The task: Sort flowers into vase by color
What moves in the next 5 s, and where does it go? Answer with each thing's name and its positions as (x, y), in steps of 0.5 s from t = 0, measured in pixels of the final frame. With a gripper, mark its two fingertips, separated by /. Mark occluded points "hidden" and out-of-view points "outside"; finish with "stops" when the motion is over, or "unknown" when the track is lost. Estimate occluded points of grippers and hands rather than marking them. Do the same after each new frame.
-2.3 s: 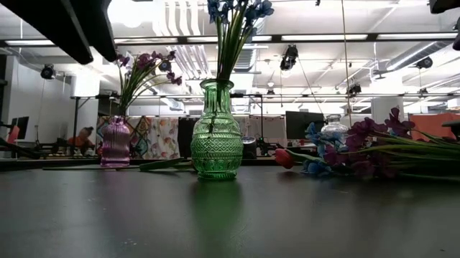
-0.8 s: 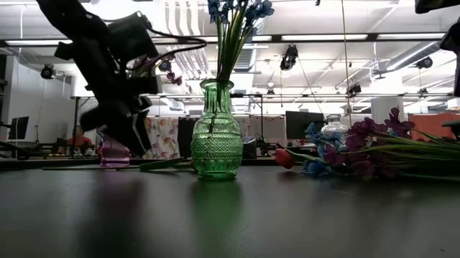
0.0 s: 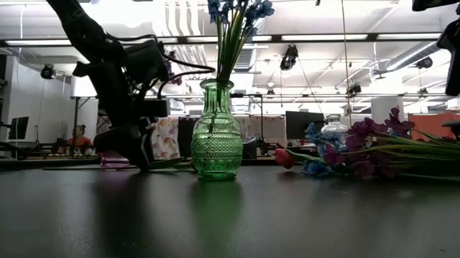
red tulip with broad leaves: (147, 166) (142, 165) (153, 121) (163, 38) (149, 14) hidden hidden hidden hidden hidden hidden
left gripper: (144, 171)/(151, 166) (143, 171)/(147, 169) (155, 126)/(159, 124) (170, 56)/(172, 52) outside outside outside outside outside outside outside
right gripper: (447, 95)/(454, 95) (446, 95)/(453, 95) (441, 93)/(448, 94) (410, 70)/(415, 73) (364, 11)/(368, 14) outside outside outside outside outside outside

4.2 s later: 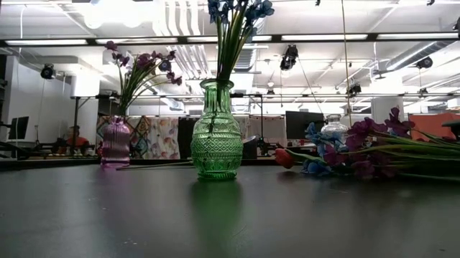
red tulip with broad leaves: hidden hidden hidden (328, 44) (328, 54) (326, 88) stops
left gripper: outside outside outside outside outside outside (167, 8)/(170, 6) (159, 19)/(162, 16) (145, 37)/(149, 34) (138, 43)/(142, 40) (140, 29)/(144, 26)
right gripper: outside outside outside (323, 64)/(326, 63) (325, 75)/(328, 73) (327, 84)/(323, 77) (336, 88)/(325, 82) outside outside outside (457, 161)/(459, 164)

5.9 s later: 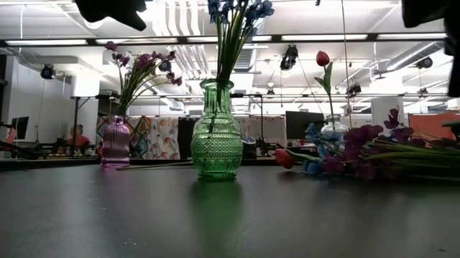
purple flower bunch: (395, 150) (395, 150) (393, 148) (380, 97) (371, 39) (383, 14) hidden hidden hidden hidden hidden
left gripper: (142, 31)/(146, 27) (139, 28)/(143, 24) (142, 29)/(146, 26) (139, 24)/(143, 20) (136, 17)/(139, 14) outside outside outside outside outside outside
right gripper: (448, 95)/(459, 96) (455, 81)/(459, 82) (454, 164)/(459, 168) (428, 112)/(433, 115) (392, 71)/(397, 75) outside outside outside outside outside outside

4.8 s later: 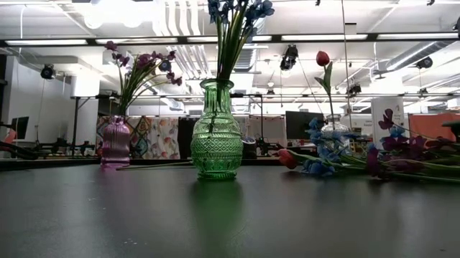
purple flower bunch: hidden hidden hidden (149, 14) (136, 27) (134, 40) (132, 47) (131, 49) (130, 53) (129, 57) (130, 65)
left gripper: outside outside outside (165, 12)/(170, 10) (137, 52)/(142, 50) (132, 66)/(137, 64) (131, 73)/(136, 72) (130, 75)/(135, 74) (128, 80)/(133, 79) (127, 83)/(133, 82) (124, 86)/(135, 85)

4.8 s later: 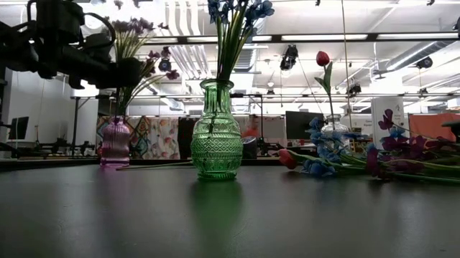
purple flower bunch: (129, 59) (133, 74) (136, 73) (130, 79) stops
pink glass vase: (116, 143) (116, 143) (126, 144) (132, 144) stops
purple flower bunch: (136, 80) (139, 83) (146, 82) stops
left gripper: (126, 85)/(134, 84) (119, 88)/(137, 87) (120, 90)/(137, 89) (115, 92)/(135, 92) (112, 94)/(132, 96) (95, 92)/(122, 95) (70, 99)/(93, 89) (55, 103)/(73, 85) (72, 105)/(85, 80) (74, 124)/(87, 109) (74, 132)/(86, 122)
right gripper: outside outside outside outside outside outside outside (393, 50)/(390, 40) (417, 98)/(411, 96) (365, 120)/(357, 118) (358, 147)/(348, 145)

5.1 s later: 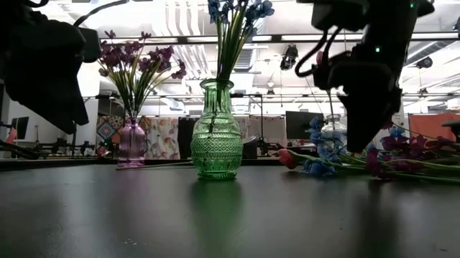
red tulip with slim leaves: (344, 166) (338, 166) (330, 147) (326, 91) (325, 39) (318, 24) (315, 22) (330, 41) (329, 48) (328, 54) (326, 58)
purple flower bunch: (413, 153) (413, 154) (412, 152) (411, 150) (408, 154) (404, 156) stops
left gripper: (73, 133)/(86, 123) (77, 132)/(90, 123) (78, 131)/(92, 122) (79, 131)/(93, 121) (82, 129)/(97, 119) (87, 126)/(103, 116) (92, 123)/(109, 113) stops
right gripper: (359, 153)/(349, 150) (352, 170)/(346, 170) (344, 153)/(340, 154) (328, 93)/(324, 92) (316, 37)/(312, 33) (312, 15)/(308, 12) (313, 13)/(309, 10) (329, 39)/(326, 37) (326, 49)/(323, 47) (324, 54)/(320, 51) (323, 58)/(320, 55)

